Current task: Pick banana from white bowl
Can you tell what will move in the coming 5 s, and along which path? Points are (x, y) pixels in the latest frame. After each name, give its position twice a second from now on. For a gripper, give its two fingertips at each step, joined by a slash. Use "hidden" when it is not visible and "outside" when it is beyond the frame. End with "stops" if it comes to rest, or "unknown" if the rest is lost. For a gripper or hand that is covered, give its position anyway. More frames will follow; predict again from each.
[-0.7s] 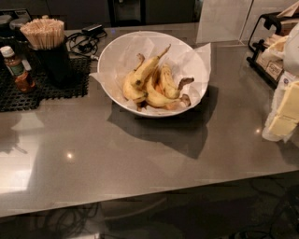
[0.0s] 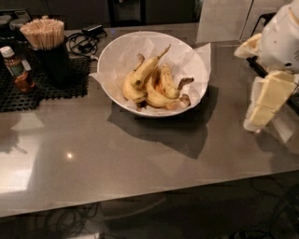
robot gripper: (235, 54)/(249, 127) (211, 51)/(231, 120) (186, 49)/(213, 113) (167, 38)/(200, 101) (154, 16)/(189, 83) (141, 8)/(174, 72) (131, 22)/(163, 77) (126, 33)/(156, 82) (132, 41)/(161, 89) (135, 44)/(163, 93) (130, 39)/(161, 88)

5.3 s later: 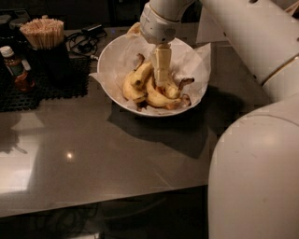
yellow banana with long stem: (147, 69) (147, 69) (147, 69) (147, 69) (147, 69) (148, 70) (150, 71) (152, 71) (154, 71) (168, 65) (180, 63)
robot gripper: (127, 36)/(159, 85) (122, 40)/(157, 89) (121, 43)/(156, 90) (126, 57)/(156, 90) (131, 66)/(154, 89) (134, 69)/(153, 88) (136, 70)/(152, 87) (139, 69)/(151, 84) (141, 65)/(150, 81) (154, 56)/(163, 75) (167, 49)/(171, 71)

